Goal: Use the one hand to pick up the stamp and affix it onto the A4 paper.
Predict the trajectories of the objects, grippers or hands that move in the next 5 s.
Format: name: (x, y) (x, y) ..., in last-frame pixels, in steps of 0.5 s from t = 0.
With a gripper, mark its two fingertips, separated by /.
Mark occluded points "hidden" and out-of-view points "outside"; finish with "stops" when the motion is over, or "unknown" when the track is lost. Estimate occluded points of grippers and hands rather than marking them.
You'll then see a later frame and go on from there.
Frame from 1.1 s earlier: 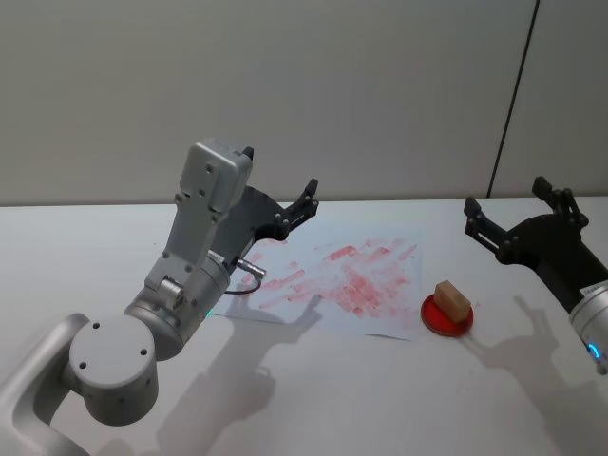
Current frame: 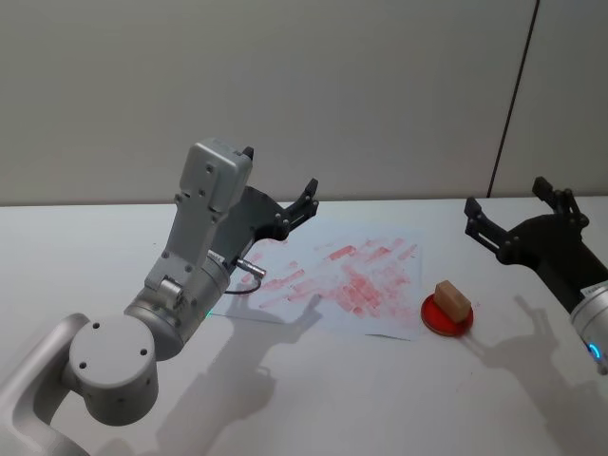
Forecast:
rectangular wooden stamp: (452, 301) (452, 301) (452, 301) (452, 301) (452, 301) (452, 301) (451, 302) (446, 300) (419, 282) (375, 254) (352, 283)
robot's right gripper: (472, 204)/(536, 184) (497, 234)/(559, 214) (503, 285)/(560, 261) (477, 311)/(528, 284) (450, 317)/(498, 289) (431, 317)/(475, 288) (434, 311)/(459, 294) (441, 306)/(451, 299) (423, 279)/(433, 272) (366, 248)/(376, 241) (347, 284)/(357, 277)

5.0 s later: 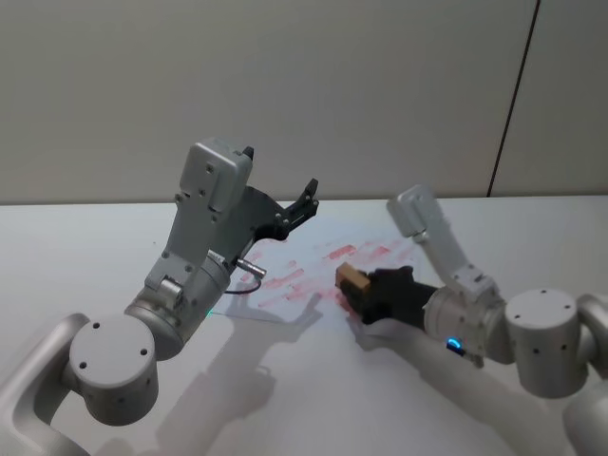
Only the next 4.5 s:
rectangular wooden stamp: (352, 283) (345, 299) (346, 296) (389, 273) (431, 261) (453, 288) (449, 300) (443, 302) stops
robot's right gripper: (347, 284)/(357, 277) (340, 306)/(349, 298) (340, 301)/(350, 294) (368, 248)/(379, 242) (429, 267)/(440, 261) (450, 296)/(460, 289) (443, 304)/(453, 297) (429, 306)/(447, 293) (417, 313)/(455, 286) (415, 315)/(456, 284)

